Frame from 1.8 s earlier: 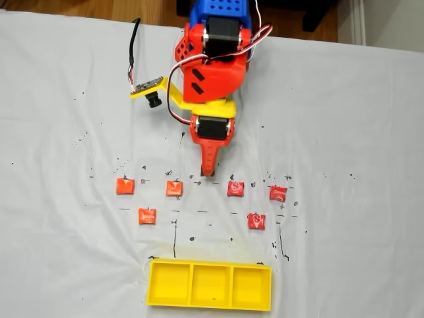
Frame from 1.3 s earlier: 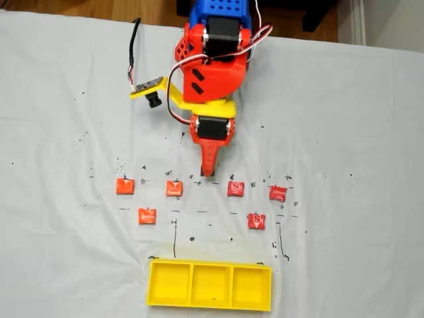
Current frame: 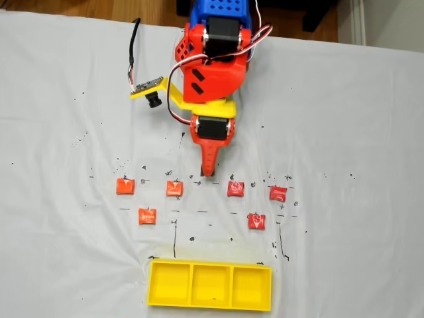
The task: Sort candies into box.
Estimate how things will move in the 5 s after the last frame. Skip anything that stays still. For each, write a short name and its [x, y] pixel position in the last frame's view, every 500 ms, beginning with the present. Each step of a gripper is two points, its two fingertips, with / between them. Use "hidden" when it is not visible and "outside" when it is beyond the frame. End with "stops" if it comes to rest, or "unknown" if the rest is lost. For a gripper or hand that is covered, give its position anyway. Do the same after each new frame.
gripper: [225, 169]/[225, 169] [228, 169]/[228, 169] [231, 165]/[231, 165] [242, 149]/[242, 149] [272, 157]/[272, 157] [316, 167]/[316, 167] [321, 178]/[321, 178] [320, 186]/[320, 186] [315, 191]/[285, 196] [313, 193]/[264, 203] [313, 200]/[265, 211]

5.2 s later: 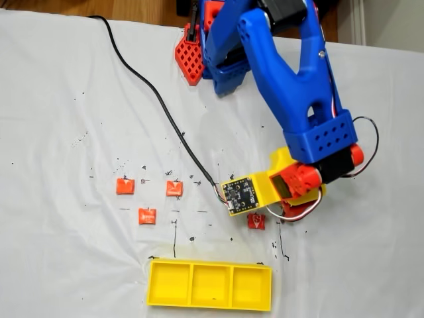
gripper: [315, 206]/[267, 216] [315, 212]/[267, 220] [315, 209]/[303, 211] [313, 242]/[298, 245] [291, 308]/[275, 309] [284, 306]/[269, 307] [281, 302]/[267, 304] [281, 302]/[240, 308] [278, 277]/[276, 277] [284, 232]/[284, 232] [285, 225]/[245, 238]

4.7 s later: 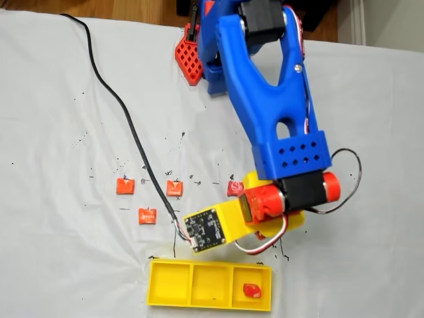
gripper: [283, 229]/[261, 235] [286, 228]/[236, 244] [287, 239]/[241, 251] [285, 241]/[245, 250] [287, 248]/[272, 251] [284, 246]/[270, 249] [246, 295]/[229, 295] [234, 294]/[219, 294] [234, 291]/[192, 294] [233, 287]/[203, 290] [245, 234]/[245, 234]

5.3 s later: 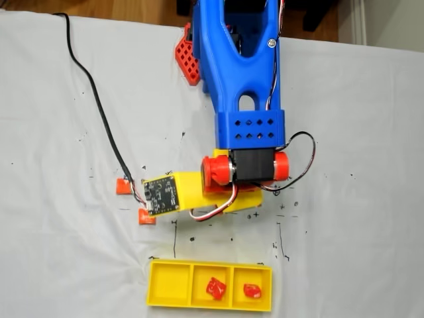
gripper: [247, 211]/[246, 211] [250, 205]/[214, 211] [260, 198]/[210, 210] [263, 202]/[215, 213] [264, 211]/[218, 220] [261, 213]/[246, 216] [252, 209]/[241, 211] [235, 248]/[222, 248] [217, 290]/[204, 290] [189, 293]/[176, 292] [192, 306]/[179, 305]

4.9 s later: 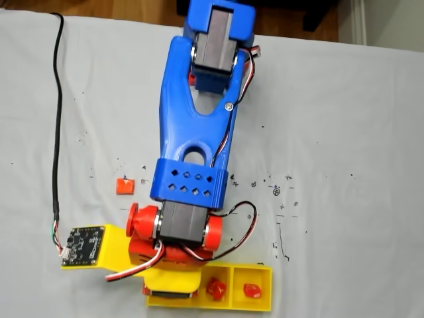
gripper: [192, 303]/[180, 302] [193, 300]/[173, 299] [194, 291]/[148, 290] [198, 248]/[198, 248] [180, 209]/[175, 210] [176, 197]/[139, 203] [179, 199]/[131, 207] [187, 202]/[134, 212] [189, 209]/[148, 216] [186, 215]/[173, 217] [190, 222]/[177, 223]

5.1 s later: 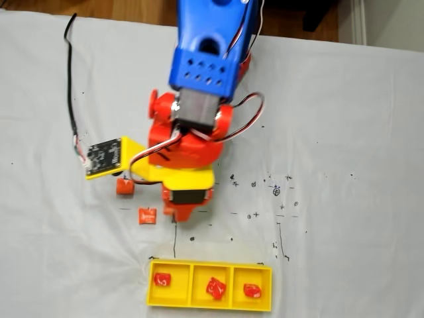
orange wrapped candy: [173, 208] [200, 234] [227, 261] [249, 284] [239, 290] stops
gripper: [193, 228]/[178, 228] [250, 256]/[234, 257] [287, 289]/[271, 290] [287, 302]/[269, 304] [282, 291]/[254, 294] [219, 233]/[219, 233] [156, 217]/[146, 218] [142, 225]/[101, 235] [153, 231]/[106, 243] [156, 230]/[112, 241] [155, 237]/[122, 245]

